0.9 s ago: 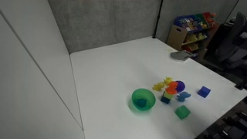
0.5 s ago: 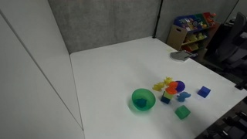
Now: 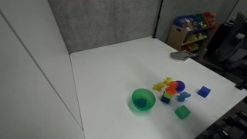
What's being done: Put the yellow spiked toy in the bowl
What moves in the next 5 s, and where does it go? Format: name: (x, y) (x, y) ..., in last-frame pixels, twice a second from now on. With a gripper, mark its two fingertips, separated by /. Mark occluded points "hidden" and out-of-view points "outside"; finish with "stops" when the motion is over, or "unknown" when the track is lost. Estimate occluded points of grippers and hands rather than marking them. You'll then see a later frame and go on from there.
yellow spiked toy: (168, 81) (168, 81) (168, 81) (168, 81) (168, 81) (168, 81) (168, 81) (168, 81) (168, 81) (168, 80) (165, 75)
gripper: (233, 43)/(231, 46) (216, 43)/(211, 46) (205, 49)/(197, 53) (201, 54)/(191, 58) (192, 59)/(183, 64) (185, 65)/(177, 70) (181, 72)/(174, 78) (176, 75)/(171, 80) (173, 77)/(170, 80) (171, 78)/(170, 79) (169, 75)/(168, 75)

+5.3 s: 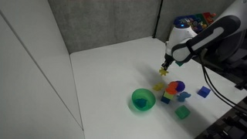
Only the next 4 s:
yellow spiked toy: (164, 72) (157, 65) (154, 73) (154, 84) (149, 99) stops
gripper: (166, 70)/(166, 70) (160, 61)/(159, 62) (157, 70)/(156, 70) (158, 80)/(157, 80) (158, 81)/(156, 85) (167, 62)/(160, 70) (184, 45)/(174, 51) (209, 36)/(197, 40) (226, 37)/(212, 39)

